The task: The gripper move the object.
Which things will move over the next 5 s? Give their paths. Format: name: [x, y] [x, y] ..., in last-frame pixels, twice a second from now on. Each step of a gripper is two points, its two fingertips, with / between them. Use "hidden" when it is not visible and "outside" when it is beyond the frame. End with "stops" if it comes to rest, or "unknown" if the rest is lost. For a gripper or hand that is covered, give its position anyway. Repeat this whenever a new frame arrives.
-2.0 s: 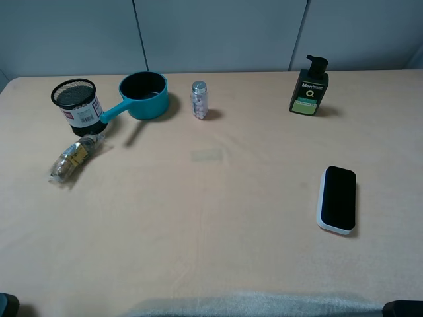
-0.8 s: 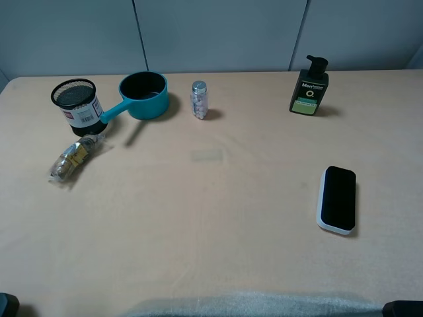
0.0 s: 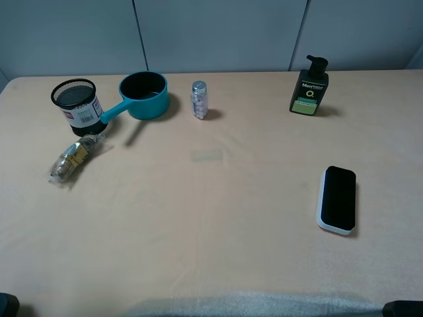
black robot gripper: outside outside [11, 37]/[21, 57] [74, 33]/[119, 53] [121, 58]/[158, 78] [169, 83]/[197, 103] [177, 90]/[204, 110] [184, 97]/[210, 116] [187, 98]/[209, 114] [189, 100]/[208, 113] [192, 101]/[207, 111]

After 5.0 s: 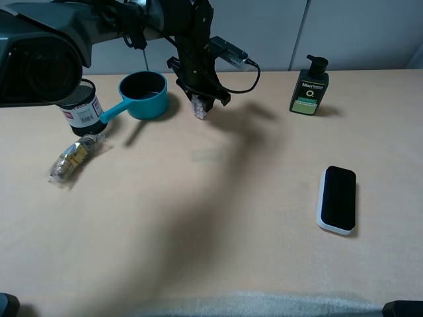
small clear candy bottle with silver cap: [200, 100] [197, 85] [200, 52] [185, 46] [162, 58] [115, 102] [79, 141] [79, 147] [87, 150] [95, 154] [98, 153]
black robot gripper: [192, 101]/[207, 111] [188, 86]/[205, 95] [190, 52]/[210, 62] [176, 46]/[198, 57] [153, 56]/[176, 69] [105, 99]/[129, 112] [72, 142]/[95, 152] [72, 151]/[95, 158] [80, 154]/[101, 161] [89, 157]/[108, 165] [92, 156]/[110, 163]

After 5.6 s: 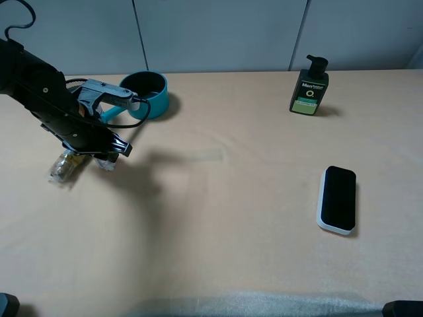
black robot gripper: [94, 155]/[113, 162] [94, 155]/[113, 162] [84, 152]/[120, 165] [83, 152]/[121, 166] [74, 137]/[112, 150] [57, 111]/[96, 123] [44, 89]/[82, 100] outside outside outside outside

